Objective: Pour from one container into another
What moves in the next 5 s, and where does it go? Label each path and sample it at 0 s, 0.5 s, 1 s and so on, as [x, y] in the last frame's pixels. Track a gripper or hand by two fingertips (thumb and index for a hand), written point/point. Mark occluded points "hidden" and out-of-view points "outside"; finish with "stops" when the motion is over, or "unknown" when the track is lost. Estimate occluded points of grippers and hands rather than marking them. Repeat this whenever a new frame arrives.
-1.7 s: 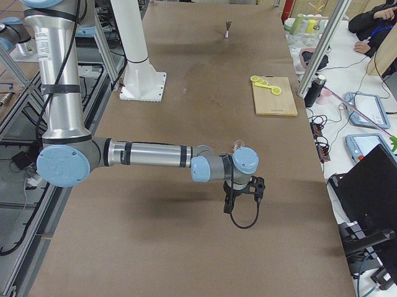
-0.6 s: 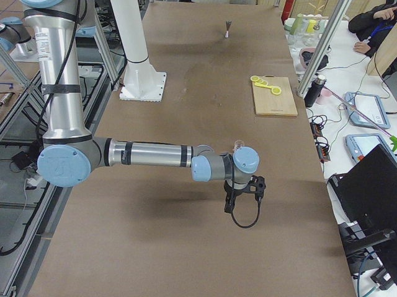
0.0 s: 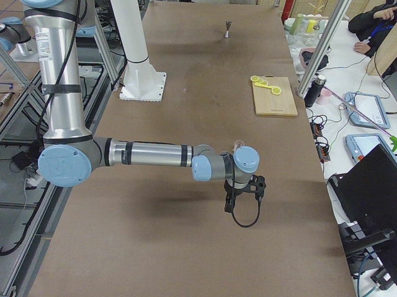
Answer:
bystander's hand: [356, 43]/[354, 49] [356, 43]/[354, 49] [356, 43]/[354, 49] [357, 43]/[354, 49] [357, 43]/[354, 49] [357, 43]/[355, 49] [357, 43]/[355, 49] [357, 43]/[354, 49] [372, 31]/[372, 32] [392, 15]/[396, 10] [392, 13]/[395, 8]
robot's right gripper: [230, 189]/[227, 209] [230, 189]/[227, 208] [230, 188]/[227, 207] [231, 187]/[228, 206] [232, 186]/[229, 205] [232, 185]/[230, 204] [242, 168]/[241, 187] [250, 148]/[251, 167] [251, 130]/[257, 148] [246, 128]/[255, 144] [232, 135]/[246, 147]

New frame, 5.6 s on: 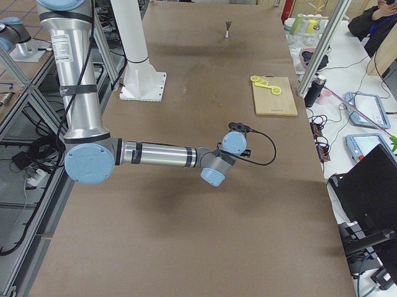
robot's left gripper: outside outside outside outside/[217, 3] outside/[216, 6] outside/[214, 8] [213, 3]/[210, 11] [208, 7]/[206, 14] [207, 8]/[204, 14] [205, 12]/[202, 18] [206, 15]/[203, 21]
robot's right gripper: [225, 149]/[243, 154] [222, 155]/[239, 158] [229, 160]/[247, 161] [235, 155]/[252, 156] [234, 153]/[251, 154] [233, 151]/[250, 151] [232, 149]/[249, 150] [232, 148]/[249, 148] [230, 149]/[247, 148] stops

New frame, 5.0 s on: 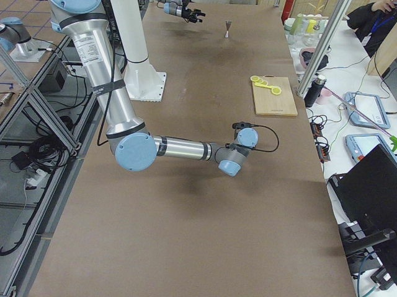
robot's left gripper: [206, 15]/[203, 21] [207, 18]/[205, 23] [208, 20]/[207, 25] [211, 24]/[211, 30] [219, 24]/[220, 30] [224, 23]/[227, 28] [227, 25]/[230, 30] [230, 25]/[233, 29] [232, 28]/[234, 30] [233, 31]/[234, 32] [237, 30]/[238, 32]
robot's right gripper: [231, 149]/[245, 149] [231, 149]/[245, 149] [233, 149]/[243, 149] [238, 147]/[247, 147] [245, 143]/[254, 142] [251, 135]/[260, 135] [252, 130]/[261, 130] [254, 124]/[264, 124] [254, 123]/[263, 123] stops

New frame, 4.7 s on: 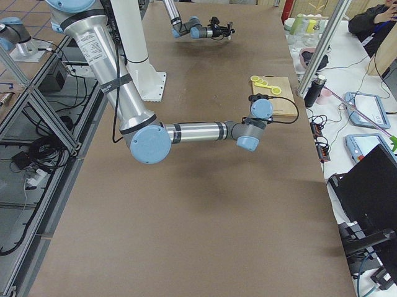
small clear glass cup: hidden hidden hidden hidden hidden hidden [240, 78] [236, 77] [232, 75] [228, 74] [225, 73]
steel jigger: [230, 31] [234, 39] [238, 47] [242, 56] hidden hidden hidden hidden [217, 77] stops
robot's left gripper: [234, 30]/[235, 31] [241, 33]/[242, 34] [249, 43]/[250, 45] [249, 58]/[249, 60] [244, 65]/[243, 68] [234, 73]/[232, 75] [228, 78]/[226, 80] [227, 80]/[225, 82] stops
robot's right gripper: [252, 123]/[261, 123] [252, 122]/[261, 122] [252, 113]/[261, 113] [250, 98]/[260, 98] [248, 87]/[258, 87] [241, 82]/[250, 81] [235, 79]/[244, 78] [232, 77]/[241, 76] [227, 78]/[236, 76] [223, 77]/[232, 75] [220, 77]/[229, 74]

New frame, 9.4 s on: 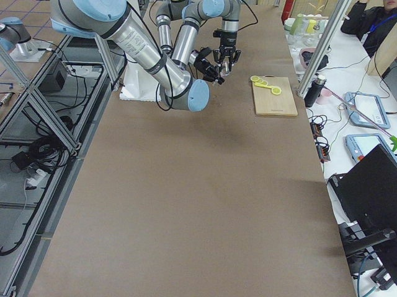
small clear glass cup: [225, 69] [224, 69] [223, 70] [222, 70] [222, 71] [222, 71] [223, 69] [225, 69] [228, 73] [232, 77] [233, 83]
robot's left gripper: [225, 81]/[223, 83] [225, 81]/[223, 83] [225, 81]/[223, 83] [225, 81]/[223, 83] [225, 81]/[223, 83] [225, 81]/[223, 83] [225, 81]/[223, 83] [225, 81]/[223, 83] [225, 81]/[223, 83] [228, 77]/[226, 79] [237, 65]/[235, 67]
robot's right gripper: [220, 72]/[229, 72] [219, 74]/[227, 74] [219, 73]/[227, 74] [219, 73]/[227, 74] [218, 74]/[225, 75] [218, 73]/[226, 74] [219, 72]/[227, 73] [221, 70]/[229, 70] [224, 72]/[232, 72] [227, 77]/[237, 76] [230, 87]/[239, 85]

